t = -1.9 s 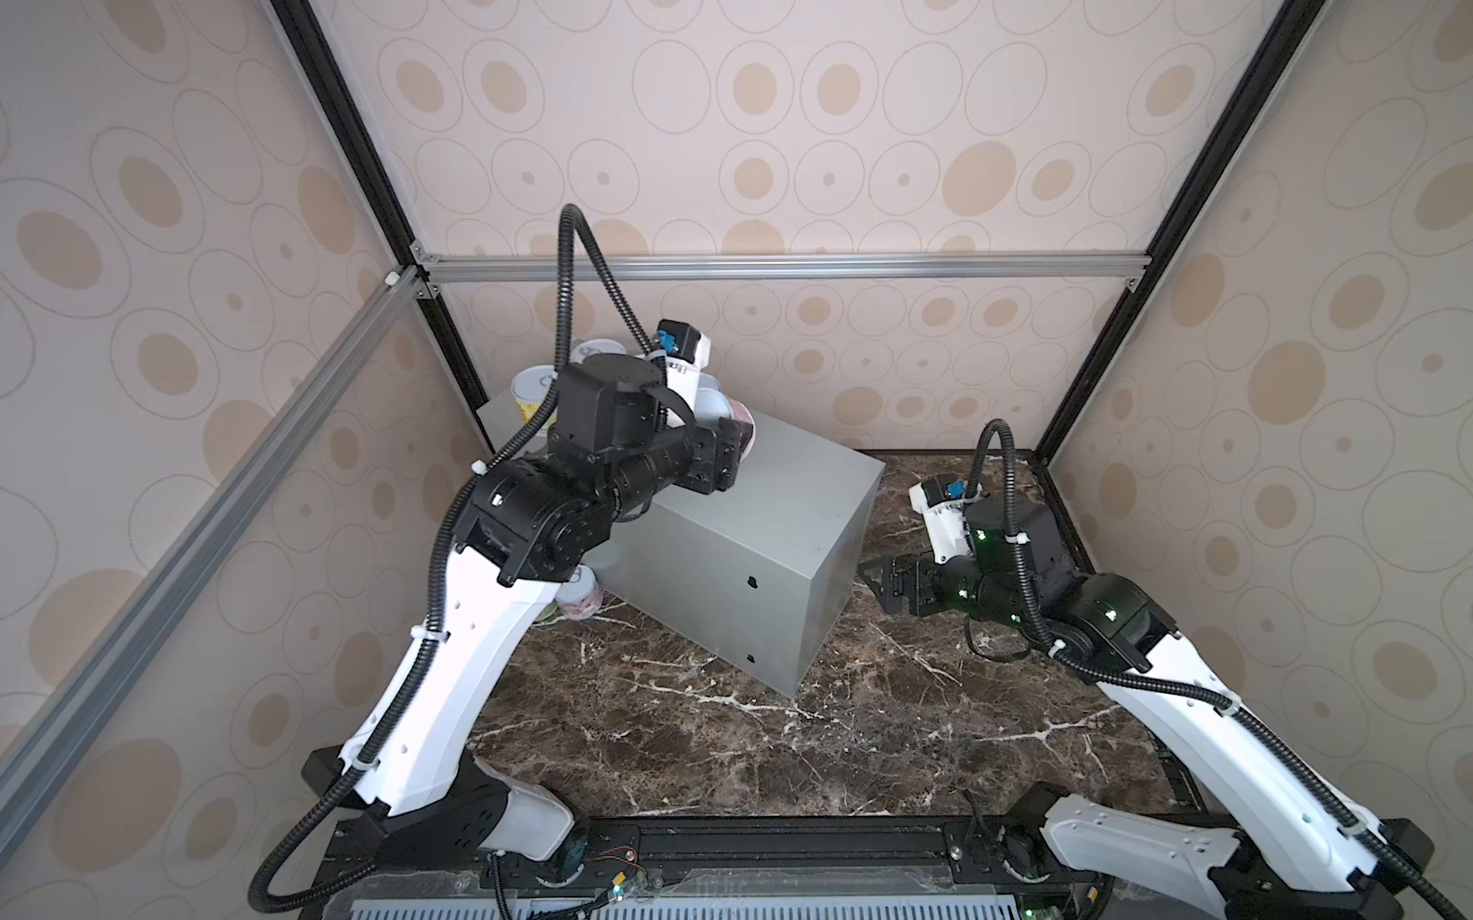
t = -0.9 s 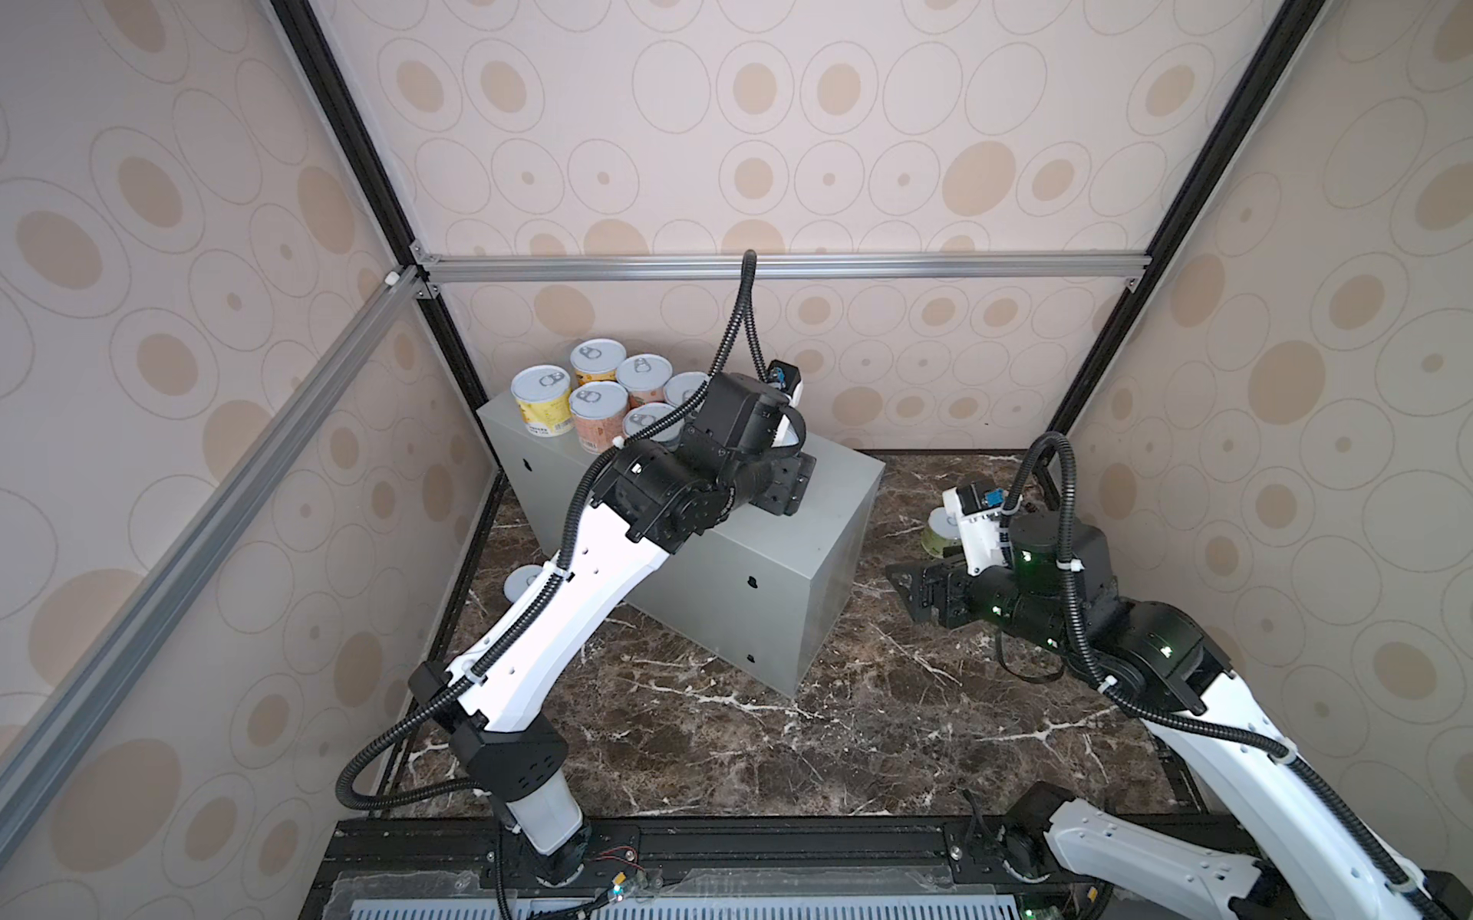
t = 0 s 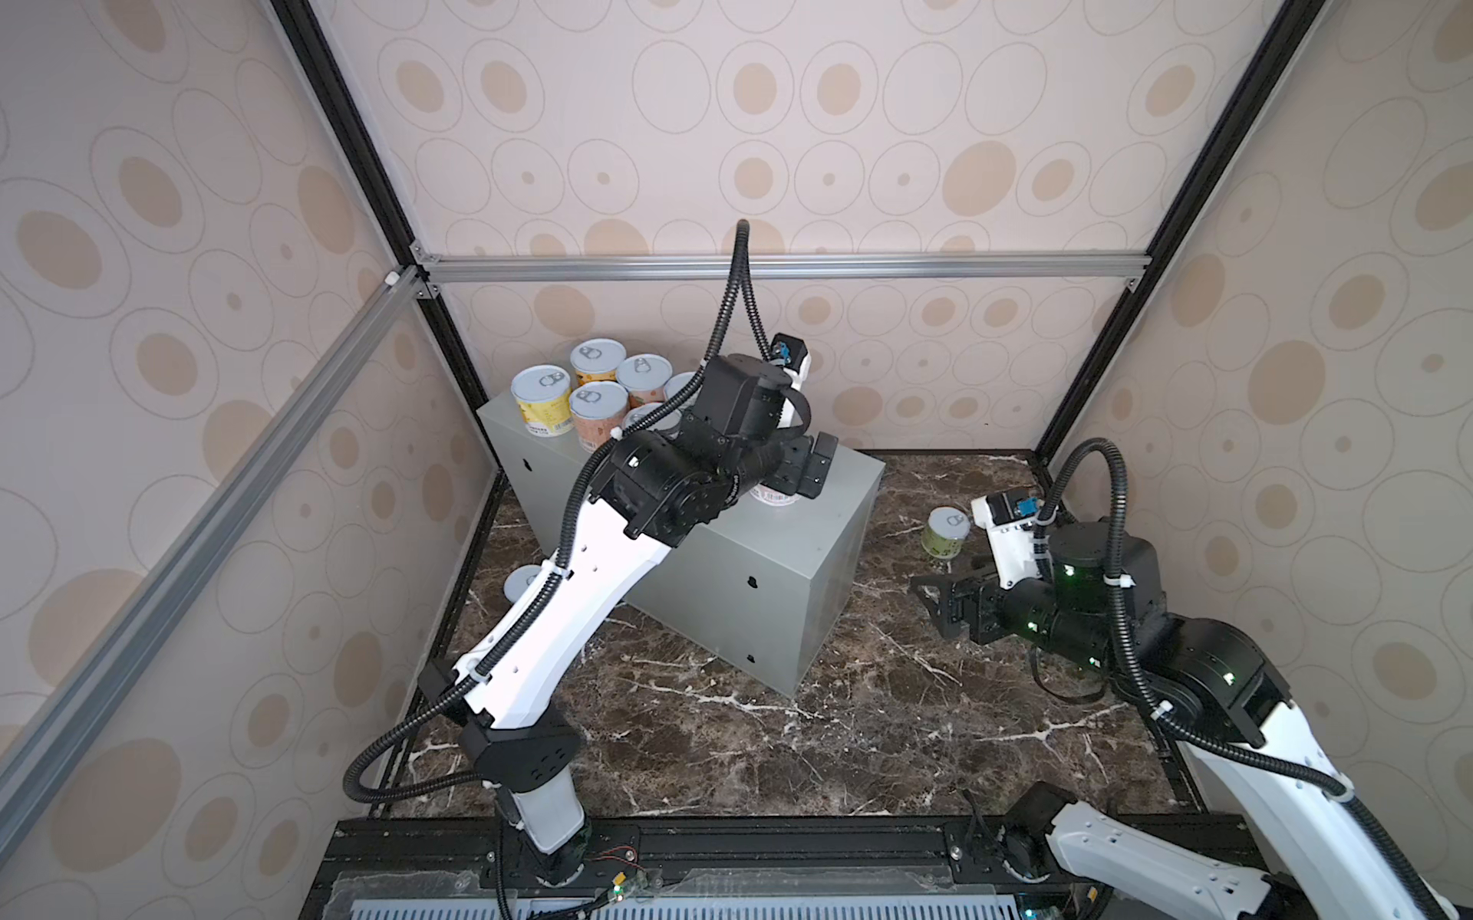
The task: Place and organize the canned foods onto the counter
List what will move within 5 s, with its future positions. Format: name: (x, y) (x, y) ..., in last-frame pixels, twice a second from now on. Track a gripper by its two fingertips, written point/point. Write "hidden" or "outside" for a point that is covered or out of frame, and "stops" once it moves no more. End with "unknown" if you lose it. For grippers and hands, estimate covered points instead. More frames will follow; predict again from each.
pink can: (778, 465) (778, 465) (778, 465) (777, 464) (775, 461) (763, 447) (751, 435) stops
left gripper: (835, 446)/(769, 419) (750, 473)/(688, 452) (690, 570)/(636, 551) (688, 622)/(643, 599) (688, 625)/(644, 599) (688, 620)/(644, 595) (688, 619)/(644, 593) (686, 617)/(642, 591) (669, 609)/(625, 586) (647, 600)/(603, 579) (613, 588)/(571, 563)
right gripper: (909, 584)/(916, 577) (903, 561)/(910, 554) (859, 526)/(866, 519) (812, 505)/(819, 498) (779, 489)/(786, 482) (763, 475)/(769, 468) (745, 463)/(752, 456) (735, 456)/(742, 449) (754, 465)/(761, 458) (784, 482)/(791, 475) (847, 547)/(854, 540)

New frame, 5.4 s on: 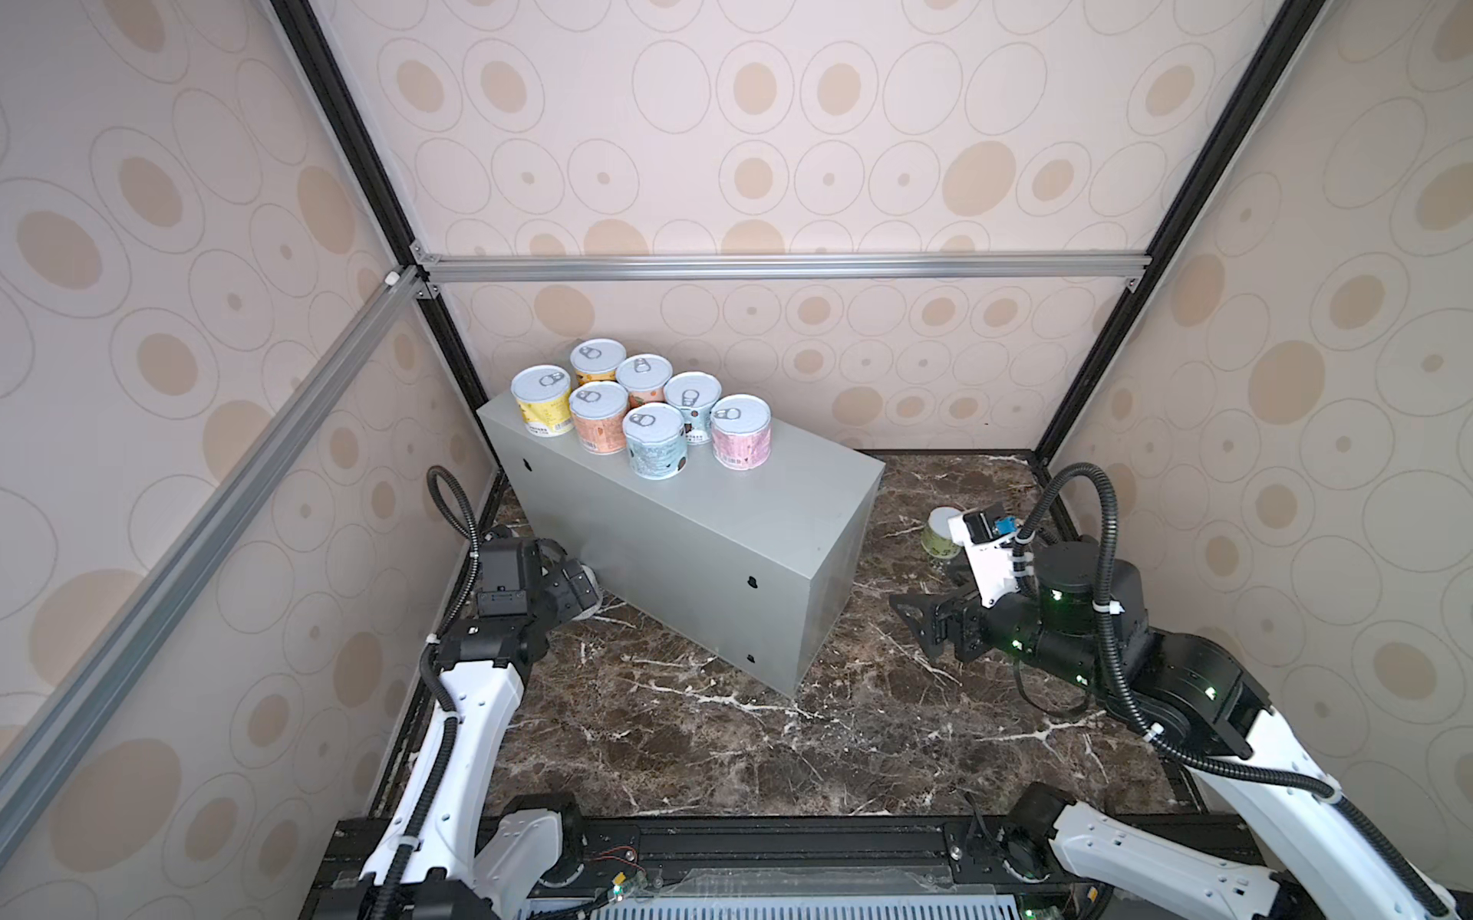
left gripper: (592, 586)/(557, 552) (573, 573)/(543, 543) (566, 564)/(539, 540) (566, 559)/(539, 538) (574, 563)/(546, 542) (584, 575)/(554, 555) (589, 586)/(558, 565) (589, 592)/(559, 570) (584, 567)/(556, 546) (589, 571)/(562, 550) (593, 576)/(565, 555)
right gripper: (888, 605)/(895, 598) (879, 630)/(886, 623) stops

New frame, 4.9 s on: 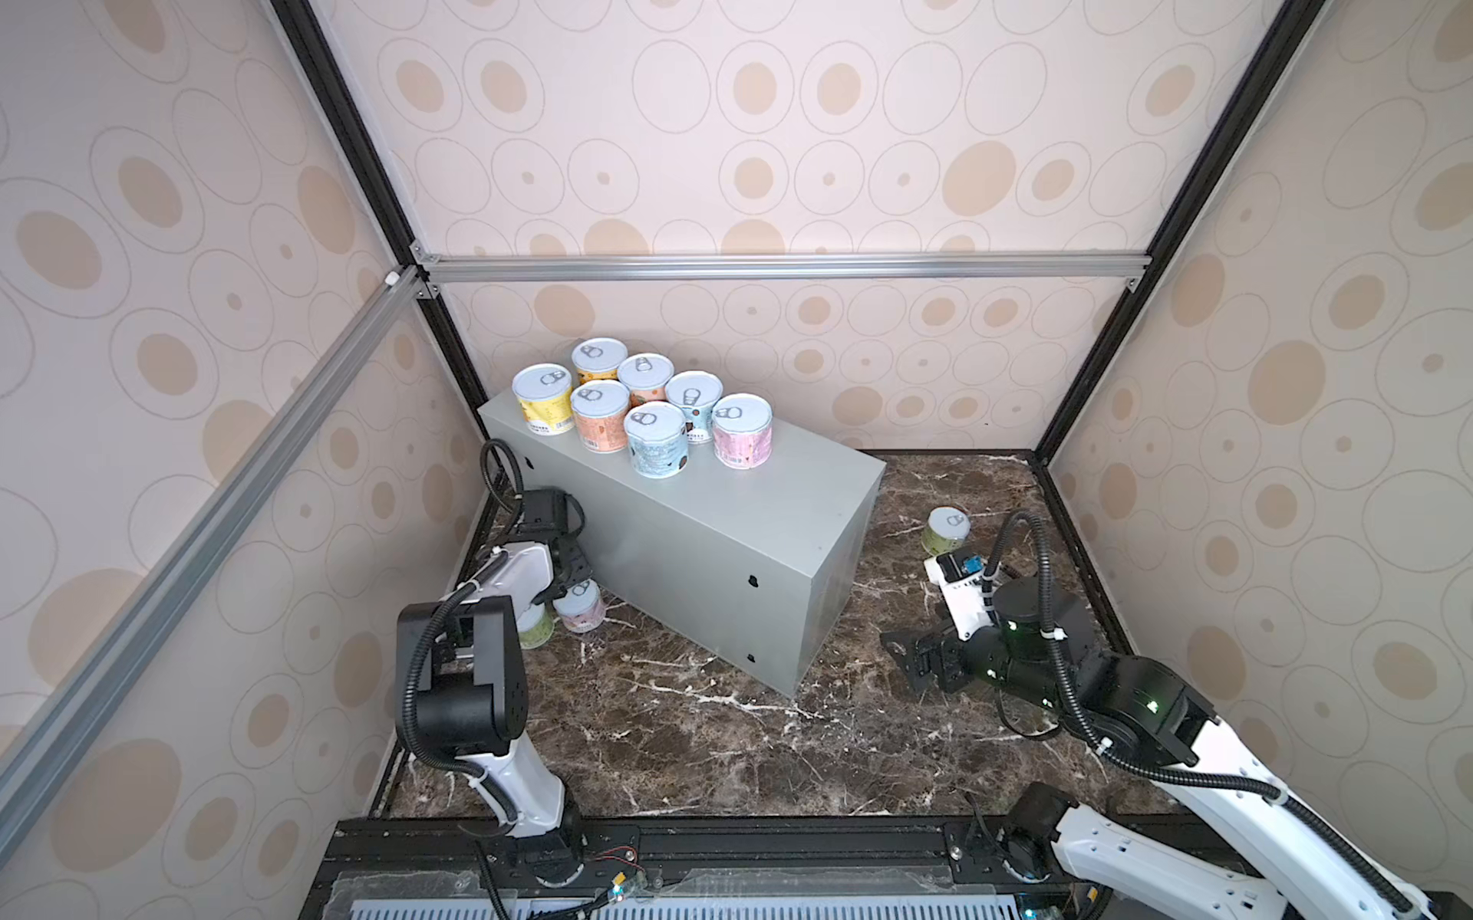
pink can: (580, 605) (592, 615) (614, 631) (620, 634) (620, 635) (615, 633) (608, 628) (599, 626) (593, 612) (590, 580) (593, 534)
left gripper: (589, 573)/(562, 552) (610, 590)/(579, 569) (639, 609)/(602, 590) (649, 629)/(607, 608) (653, 629)/(606, 610) (646, 630)/(600, 611) (638, 626)/(594, 607) (631, 626)/(587, 603) (627, 612)/(583, 589) (626, 580)/(582, 557) (630, 534)/(586, 511)
right gripper: (879, 639)/(886, 632) (877, 641)/(884, 634) (879, 642)/(886, 635) (879, 642)/(886, 635) (879, 642)/(886, 635) (877, 642)/(884, 635) (877, 642)/(884, 635) (881, 642)/(888, 635) (878, 630)/(885, 623) (877, 606)/(884, 599) (872, 588)/(879, 581)

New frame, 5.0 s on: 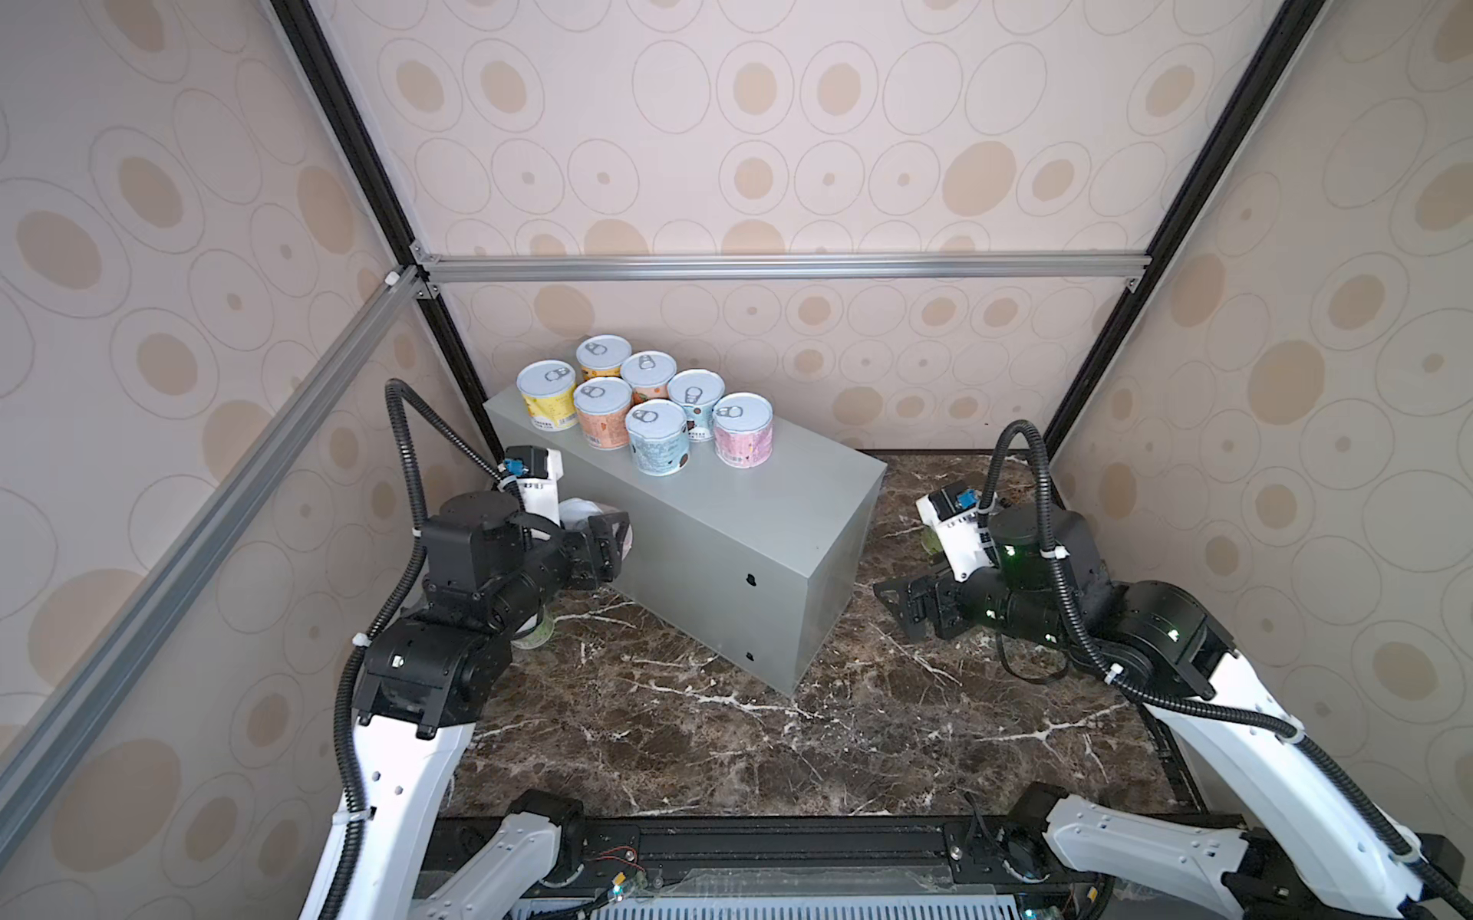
pink can: (592, 536) (626, 513) (667, 494) (708, 475) (725, 478) (740, 482) stops
left gripper: (628, 536)/(585, 513) (662, 513)/(619, 490) (701, 495)/(659, 471) (741, 477)/(699, 452) (762, 474)/(713, 449) (783, 471)/(724, 447) (796, 460)/(729, 437) (766, 471)/(701, 449) (701, 540)/(643, 520) (688, 604)/(638, 582) (693, 620)/(647, 598)
right gripper: (872, 589)/(879, 582) (876, 588)/(883, 581) (881, 591)/(888, 584) (886, 593)/(893, 586) (883, 594)/(890, 587) (879, 595)/(886, 588) (878, 591)/(885, 585) (872, 571)/(879, 564) (841, 544)/(848, 537) (800, 525)/(807, 518) (757, 507)/(764, 501)

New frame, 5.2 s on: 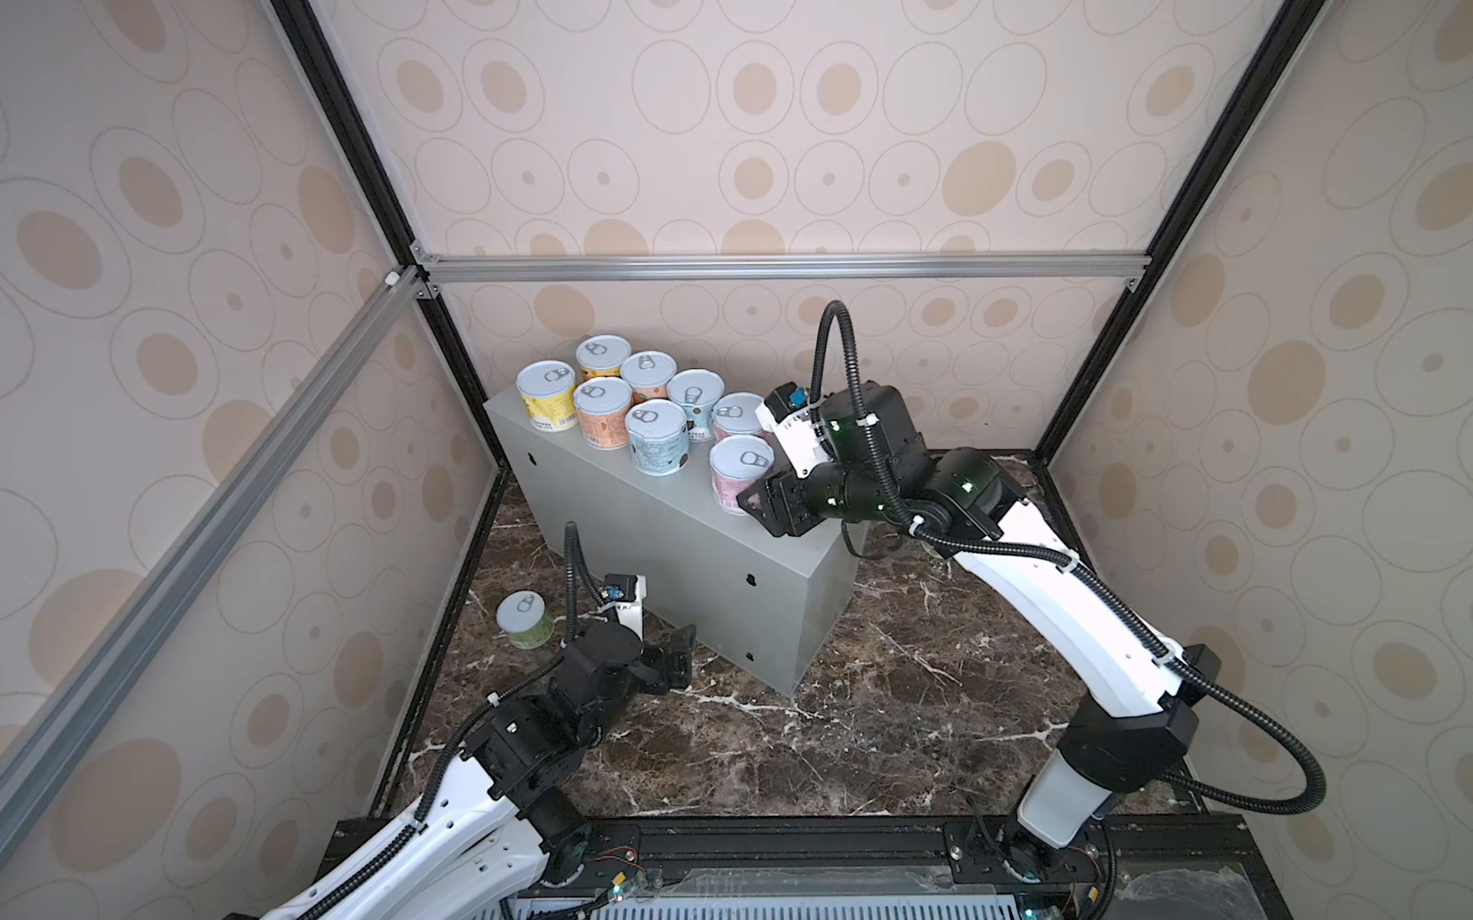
pink can: (741, 474) (714, 462) stops
right gripper: (736, 499)/(743, 492) (718, 488)/(725, 481) (716, 489)/(723, 482) (749, 493)/(756, 486) (846, 537)/(852, 525) (913, 582)/(922, 552) (921, 585)/(930, 549) (917, 559)/(926, 527) (913, 535)/(924, 506) stops

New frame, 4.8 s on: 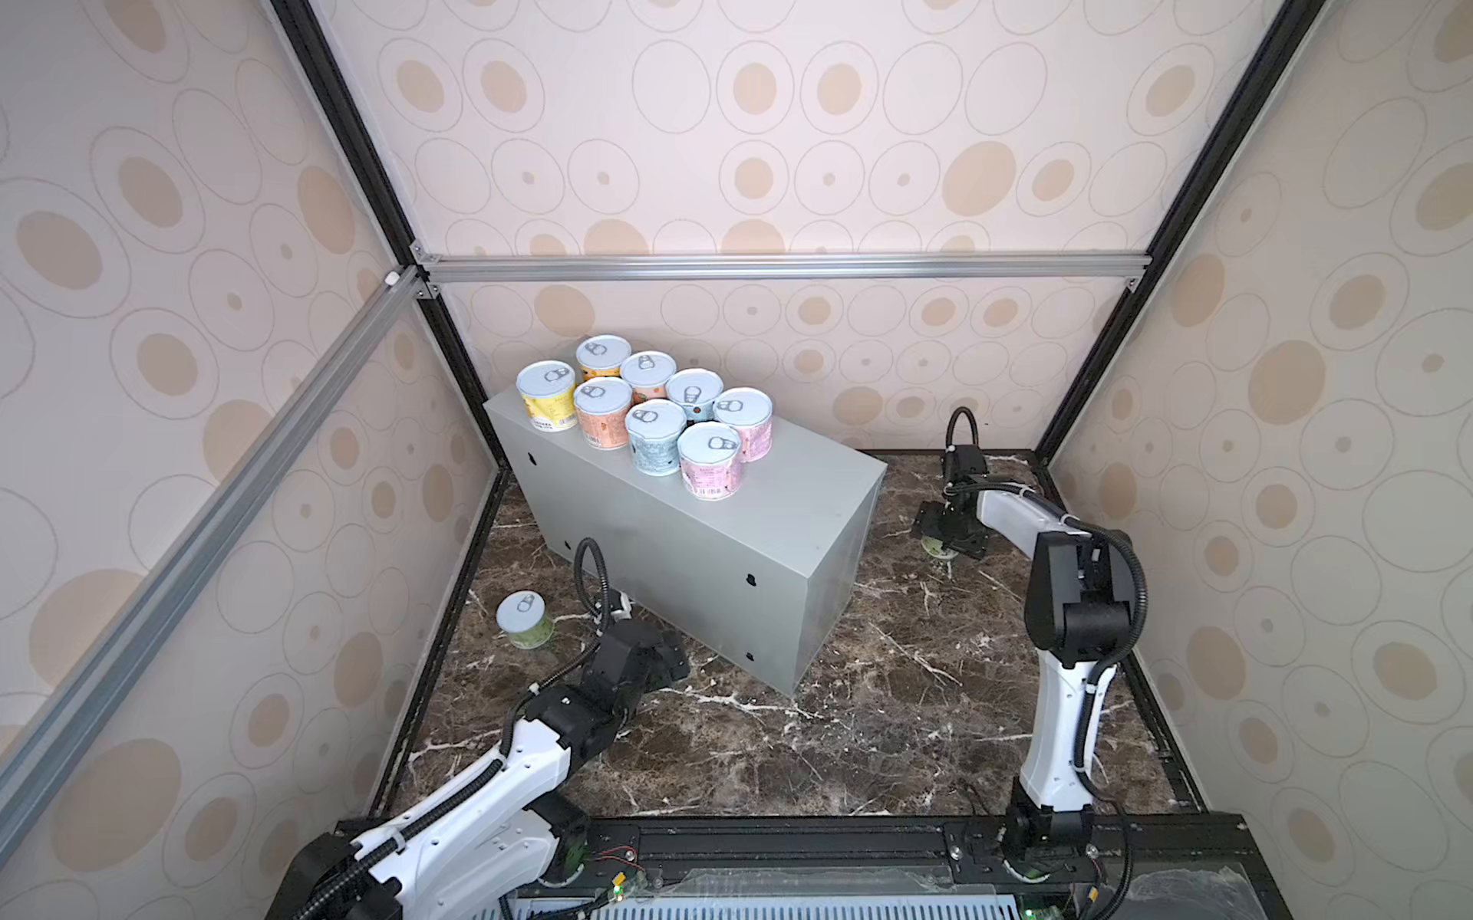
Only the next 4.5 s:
green can: (946, 531) (946, 531) (946, 527) (946, 527) (946, 527) (949, 532) (962, 515) (974, 489) stops
left gripper: (684, 639)/(644, 616) (679, 637)/(640, 614) (670, 637)/(631, 616) (670, 639)/(631, 619) (668, 641)/(627, 620) (665, 638)/(622, 617) (656, 621)/(611, 604) (636, 601)/(586, 590) (621, 604)/(565, 594) (619, 607)/(562, 598)
right gripper: (911, 534)/(925, 504) (923, 540)/(932, 508) (914, 522)/(941, 499) (916, 527)/(951, 506) (919, 530)/(964, 521) (923, 534)/(972, 531) (938, 517)/(982, 510) (948, 492)/(983, 477) (945, 490)/(969, 468) (930, 492)/(953, 465)

